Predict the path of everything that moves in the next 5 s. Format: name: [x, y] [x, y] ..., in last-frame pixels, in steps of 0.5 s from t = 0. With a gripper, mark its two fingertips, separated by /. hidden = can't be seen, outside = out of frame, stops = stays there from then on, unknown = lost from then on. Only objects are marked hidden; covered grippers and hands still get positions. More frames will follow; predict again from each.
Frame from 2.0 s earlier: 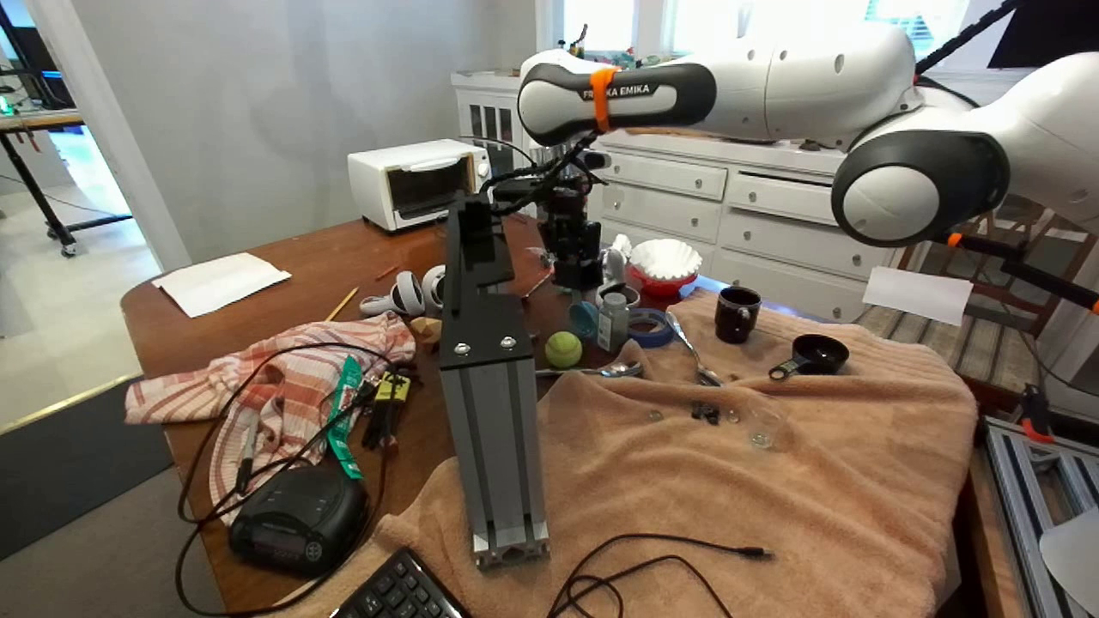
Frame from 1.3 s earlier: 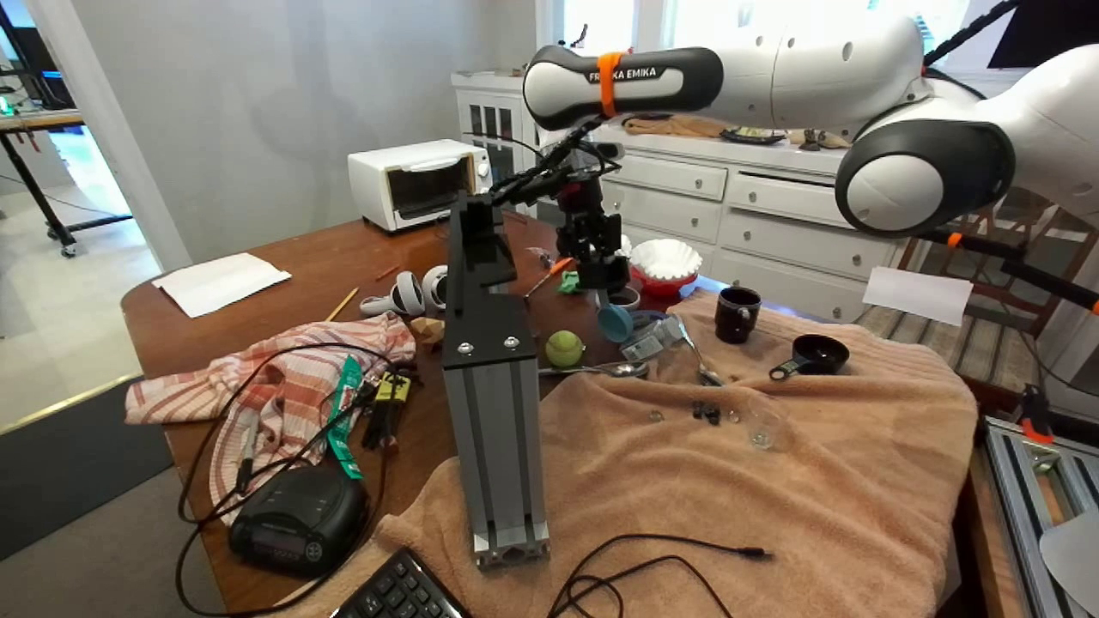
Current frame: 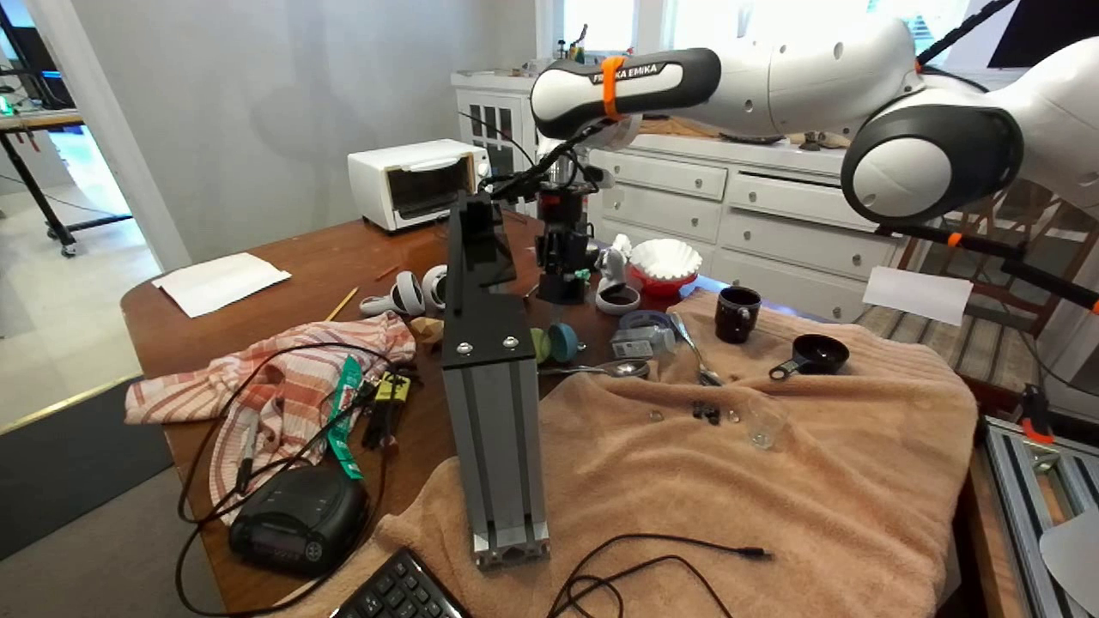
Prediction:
teal measuring cup with black grip block: [561, 323] [549, 324] [540, 325] [546, 338] [564, 365] [585, 383] [604, 381] [615, 362] [622, 352] [619, 328] [615, 304]
yellow-green tennis ball: [534, 347] hidden hidden hidden [555, 386] [580, 403] [603, 402] [615, 380] [623, 369] [617, 345] [611, 321]
small aluminium block: [642, 342] [642, 342] [642, 342] [641, 341] [633, 341] [611, 347] stops
metal spoon: [594, 369] [594, 369] [594, 369] [596, 373] [605, 383] [618, 391] stops
gripper: [567, 296]/[554, 293] [562, 299]/[551, 297] [548, 299]/[537, 294] [561, 310]/[549, 307] [589, 337]/[569, 340] [602, 350]/[577, 356] [617, 346]/[591, 353] [627, 326]/[599, 333] [632, 315]/[603, 324] [631, 311]/[602, 319] [631, 274]/[603, 279]

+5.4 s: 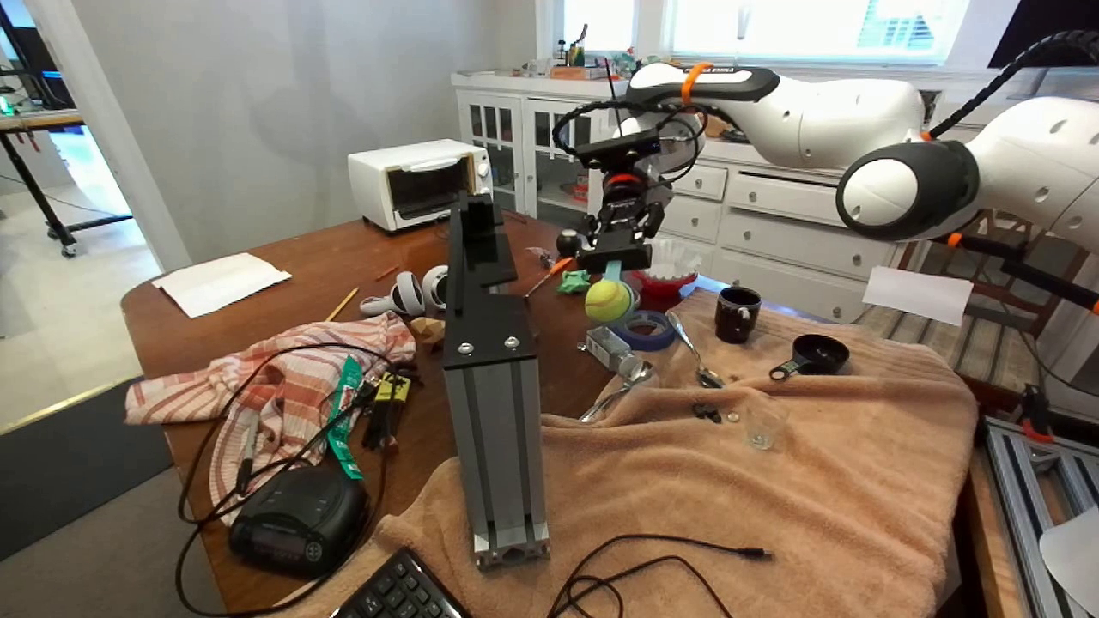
teal measuring cup with black grip block: [613, 285] [623, 276] [633, 268] [648, 265] [667, 267] [674, 269] [669, 271] [661, 268] [642, 254] [628, 244] [624, 234]
yellow-green tennis ball: [606, 302] [616, 291] [625, 281] [641, 277] [661, 279] [669, 281] [663, 282] [652, 278] [629, 264] [614, 254] [610, 244]
gripper: [631, 258]/[605, 262] [636, 259]/[610, 263] [653, 246]/[629, 250] [657, 236]/[635, 239] [683, 238]/[659, 245] [687, 242]/[663, 248] [684, 243]/[661, 248] [685, 245]/[662, 250] [664, 234]/[647, 236] [648, 222]/[635, 222] [648, 221]/[635, 221]

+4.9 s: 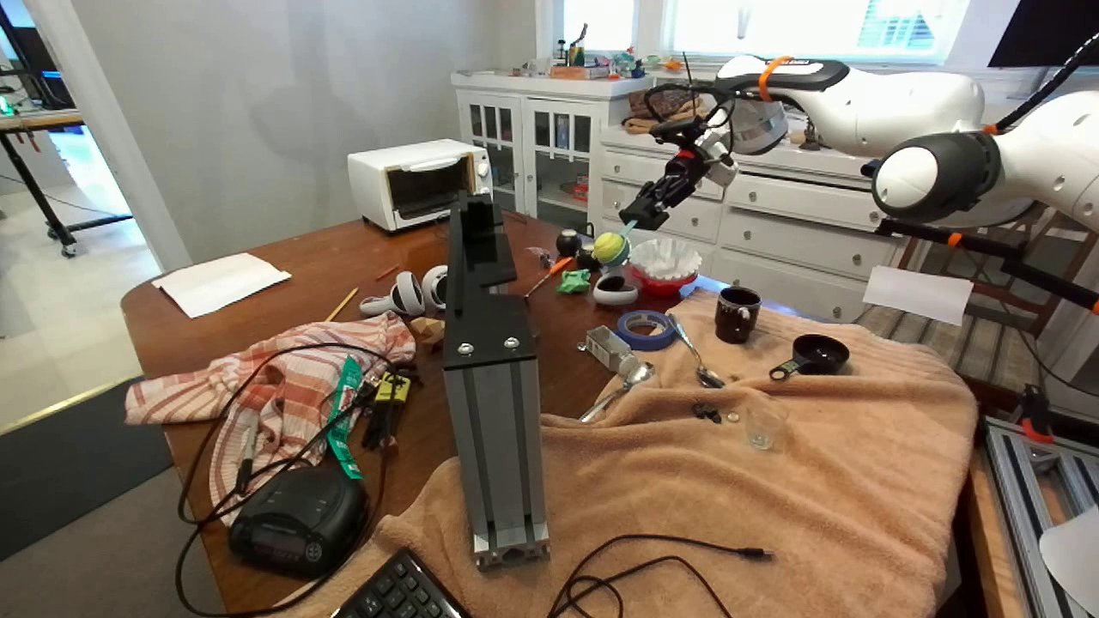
teal measuring cup with black grip block: [623, 239] [626, 219] [634, 191] [643, 197] [654, 216] [661, 226] [665, 228] [670, 233] [681, 240] stops
yellow-green tennis ball: [610, 249] [610, 230] [618, 201] [628, 209] [640, 228] [647, 238] [651, 241] [657, 246] [668, 254] stops
gripper: [647, 221]/[634, 220] [650, 203]/[636, 203] [657, 174]/[645, 174] [666, 183]/[657, 182] [675, 201]/[667, 200] [680, 210]/[672, 209] [684, 212]/[675, 211] [687, 215]/[678, 214] [698, 221]/[690, 220] stops

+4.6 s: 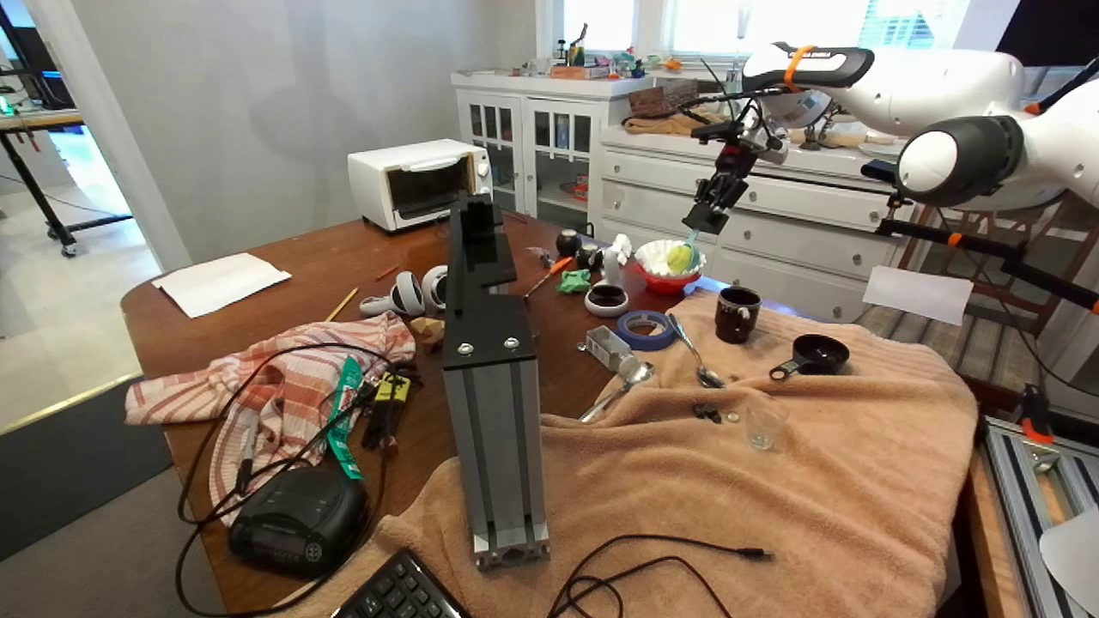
teal measuring cup with black grip block: [690, 244] [682, 242] [672, 240] [665, 237] [672, 231] [677, 222] [686, 217] [693, 218] [692, 218] [687, 210] [683, 221]
yellow-green tennis ball: [680, 259] [672, 256] [661, 252] [655, 248] [661, 242] [666, 233] [676, 230] [683, 232] [682, 232] [676, 224] [675, 237]
gripper: [709, 225]/[698, 224] [702, 224]/[689, 221] [688, 223]/[673, 217] [685, 219]/[671, 212] [692, 213]/[678, 206] [696, 204]/[681, 196] [709, 200]/[693, 192] [715, 202]/[699, 194] [714, 202]/[698, 195] [709, 193]/[692, 185] [706, 205]/[687, 198]

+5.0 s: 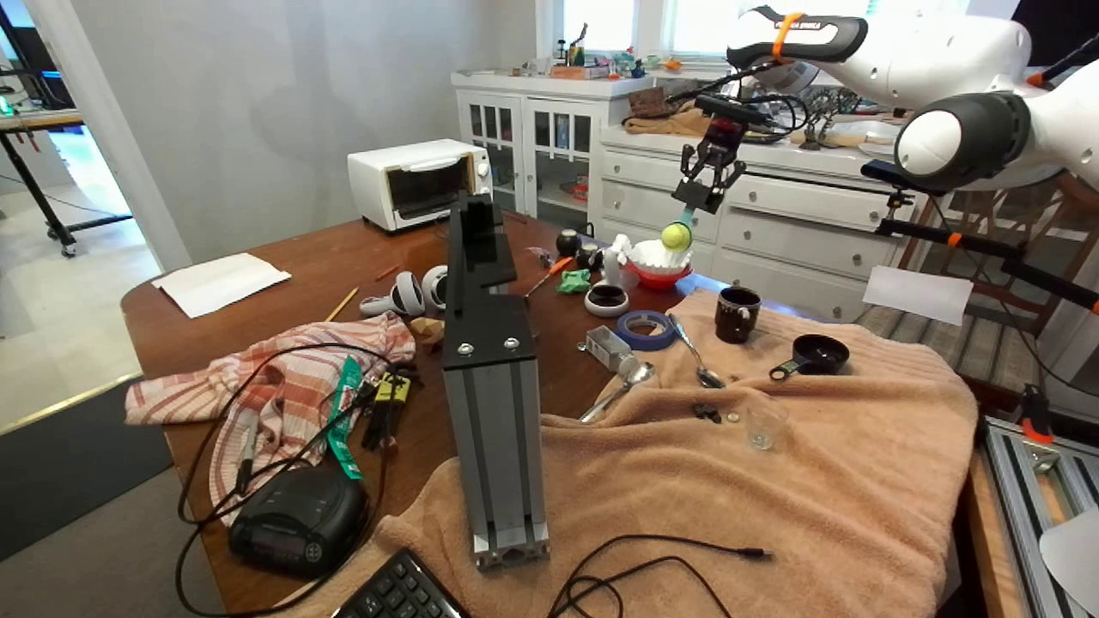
teal measuring cup with black grip block: [683, 221] [667, 233] [655, 231] [656, 216] [665, 204] [673, 206] [698, 217] [717, 229] [712, 247] [704, 270] [698, 300]
yellow-green tennis ball: [675, 237] [660, 247] [646, 255] stops
gripper: [706, 205]/[687, 198] [689, 217]/[670, 211] [673, 215]/[655, 208] [676, 202]/[658, 195] [691, 177]/[671, 170] [692, 184]/[672, 178] [719, 190]/[696, 187] [734, 200]/[711, 199] [729, 226]/[705, 226] [720, 245]/[696, 243] [712, 276]/[688, 276]

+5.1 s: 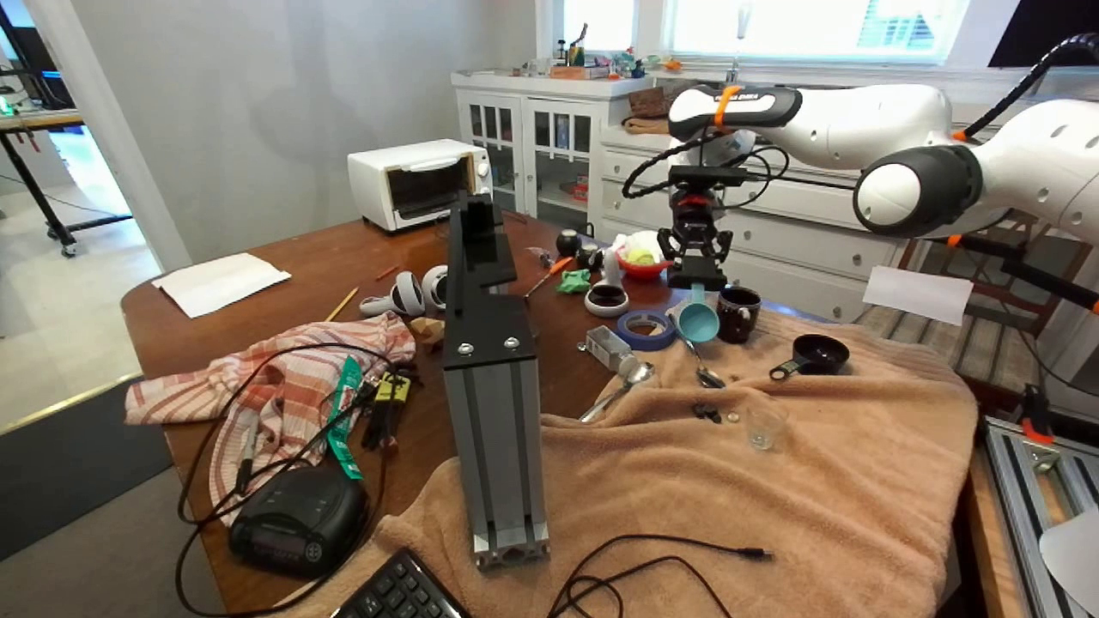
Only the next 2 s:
teal measuring cup with black grip block: [697, 304] [708, 336] [718, 350] [730, 357] [738, 364]
gripper: [711, 280]/[687, 280] [716, 309]/[691, 311] [723, 322]/[697, 325] [735, 319]/[701, 322] [728, 277]/[682, 277]

